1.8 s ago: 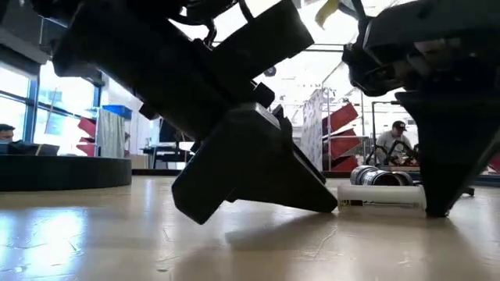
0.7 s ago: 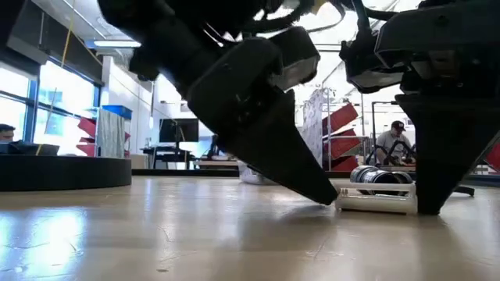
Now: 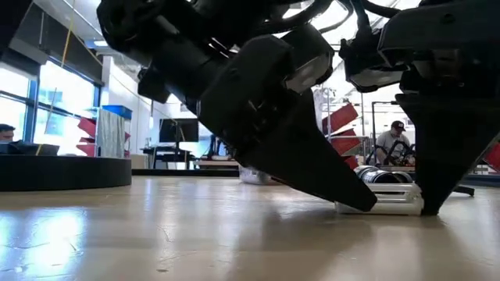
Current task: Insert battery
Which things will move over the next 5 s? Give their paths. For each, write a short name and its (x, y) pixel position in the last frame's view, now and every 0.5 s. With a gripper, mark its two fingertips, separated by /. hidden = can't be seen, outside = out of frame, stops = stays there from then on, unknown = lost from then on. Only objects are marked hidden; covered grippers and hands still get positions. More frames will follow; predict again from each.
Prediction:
white plastic battery holder: (379, 199) (358, 197) (337, 194) (335, 194) (333, 193) (343, 194) (349, 194) (354, 194) (354, 194) (350, 194) (348, 194)
black and silver battery: (391, 197) (385, 158) (379, 119) (364, 126) (367, 140) (374, 148) (403, 172) (434, 197) (418, 197) (395, 199) (389, 199)
left gripper: (372, 205)/(346, 190) (354, 199)/(339, 181) (335, 194)/(333, 173) (320, 167)/(320, 153) (304, 185)/(307, 171) (320, 204)/(319, 184) (318, 203)/(315, 185) (314, 201)/(309, 185) (326, 202)/(313, 179) (357, 193)/(338, 178) (367, 197)/(348, 184)
right gripper: (429, 215)/(424, 204) (423, 169)/(416, 160) (418, 123)/(407, 116) (398, 131)/(391, 123) (395, 145)/(388, 137) (398, 151)/(391, 144) (431, 173)/(422, 166) (465, 195)/(453, 189) (445, 196)/(434, 190) (428, 198)/(417, 193) (421, 200)/(410, 194)

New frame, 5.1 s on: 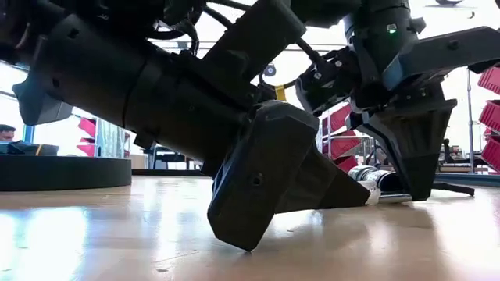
white plastic battery holder: (348, 194) (388, 198) (405, 199) hidden hidden hidden (391, 193) (392, 193) (408, 194) (407, 194) (402, 193)
black and silver battery: (388, 199) (409, 195) (431, 191) (447, 184) (457, 175) (468, 166) (477, 168) (473, 169) (473, 169) (478, 170) (489, 170)
left gripper: (367, 198)/(349, 185) (364, 202)/(351, 191) (363, 206)/(354, 195) (376, 208)/(367, 193) (397, 208)/(388, 187) (418, 208)/(409, 181) (348, 199)/(345, 185) (372, 196)/(359, 187) (400, 201)/(384, 187) (414, 197)/(403, 184) (411, 196)/(403, 184)
right gripper: (420, 200)/(409, 194) (442, 198)/(429, 193) (469, 192)/(455, 188) (486, 183)/(472, 179) (493, 174)/(481, 170) (498, 165)/(490, 160) (498, 166)/(498, 162) (498, 167)/(494, 162) (498, 167)/(494, 162) (498, 167)/(496, 162) (498, 168)/(498, 162)

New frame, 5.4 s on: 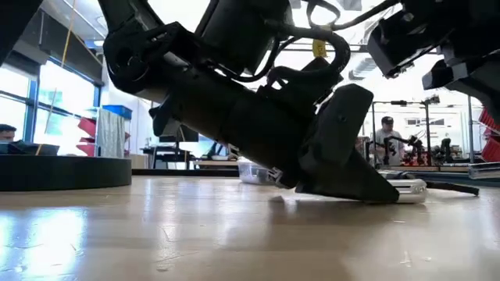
white plastic battery holder: (392, 191) (403, 177) (422, 178) (441, 179) (450, 176) (442, 176) (436, 177) (453, 176) stops
black and silver battery: (494, 170) (473, 165) (436, 157) (399, 148) (438, 154) (445, 151) (494, 151) (498, 194) (498, 201) (498, 209) (498, 214)
left gripper: (396, 197)/(391, 186) (404, 193)/(395, 181) (418, 196)/(405, 182) (432, 198)/(415, 183) (441, 196)/(423, 181) (434, 196)/(416, 181) (430, 196)/(414, 182) (444, 193)/(427, 178) stops
right gripper: (498, 168)/(498, 162) (493, 164)/(492, 157) (462, 160)/(456, 152) (430, 156)/(420, 148) (472, 159)/(459, 152) (478, 153)/(466, 146) (498, 151)/(498, 146) (498, 195)/(498, 189) outside outside outside

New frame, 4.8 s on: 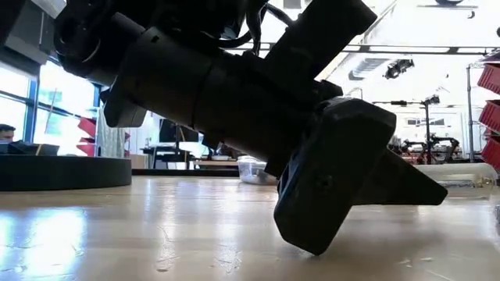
white plastic battery holder: (454, 176) (454, 176) (453, 177) (454, 164) (450, 137) (449, 145) (454, 158) stops
black and silver battery: (498, 214) (498, 214) (498, 214) (498, 214) (498, 215) hidden (471, 94) (456, 119) (447, 127) (448, 133) (451, 138)
left gripper: (445, 197)/(428, 180) (445, 197)/(428, 181) (444, 196)/(427, 180) (446, 180)/(425, 160) (443, 154)/(418, 126) (441, 160)/(417, 134) (447, 175)/(421, 150) (446, 174)/(421, 150) stops
right gripper: outside outside outside outside outside outside (495, 89)/(482, 83) (478, 112)/(463, 107) (471, 120)/(455, 114) (477, 130)/(461, 124) (483, 141)/(467, 134)

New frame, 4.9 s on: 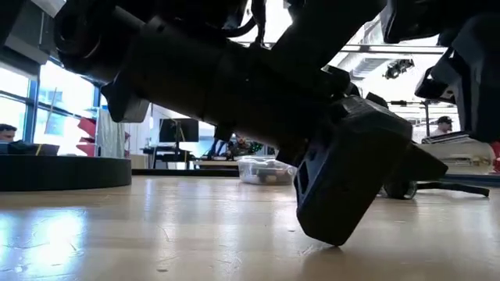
white plastic battery holder: (452, 158) (456, 161) (459, 158) (455, 158) (455, 158) (457, 157) (459, 156) (459, 156) (450, 156) (435, 155) (440, 168)
black and silver battery: (451, 138) (453, 140) (454, 141) (453, 141) (455, 140) (454, 138) (453, 137) (451, 140) (443, 141) (433, 141) (435, 152)
left gripper: (445, 170)/(420, 148) (449, 173)/(425, 151) (452, 170)/(427, 150) (449, 170)/(425, 150) (450, 170)/(425, 150) (451, 168)/(426, 149) (453, 167)/(427, 149) (454, 173)/(427, 152) (444, 175)/(423, 152) (428, 174)/(416, 150) (432, 187)/(417, 162)
right gripper: (482, 141)/(466, 133) (484, 142)/(468, 134) (465, 142)/(443, 138) (477, 141)/(452, 139) (498, 117)/(494, 112) (498, 130)/(485, 125) (497, 140)/(477, 135) (495, 140)/(474, 133) (496, 138)/(482, 131) (498, 136)/(497, 129) (473, 140)/(462, 134)

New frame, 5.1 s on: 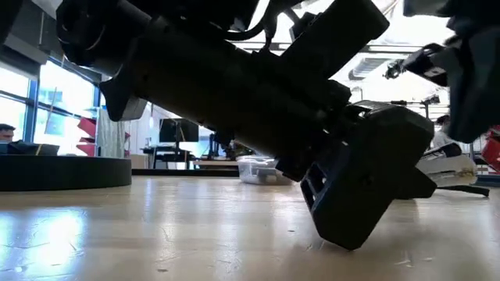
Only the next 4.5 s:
white plastic battery holder: (441, 172) (439, 173) (439, 174) (438, 174) (438, 166) (424, 160) (391, 172) (366, 148) (332, 83) (317, 58)
black and silver battery: (436, 155) (434, 158) (434, 160) (432, 160) (437, 154) (448, 146) hidden hidden (316, 65) (318, 61)
left gripper: (434, 190)/(417, 165) (431, 192)/(415, 167) (431, 193)/(415, 168) (430, 192)/(414, 168) (432, 168)/(418, 151) (431, 139)/(416, 132) (410, 150)/(392, 144) (369, 134)/(368, 125) (324, 84)/(341, 68) (311, 65)/(325, 45)
right gripper: (466, 141)/(453, 135) (463, 146)/(448, 140) (467, 160)/(450, 154) (466, 160)/(447, 155) (472, 160)/(453, 153) (481, 150)/(462, 142) (478, 117)/(462, 113) (463, 97)/(448, 90) (411, 92)/(400, 85) (335, 75)/(337, 64)

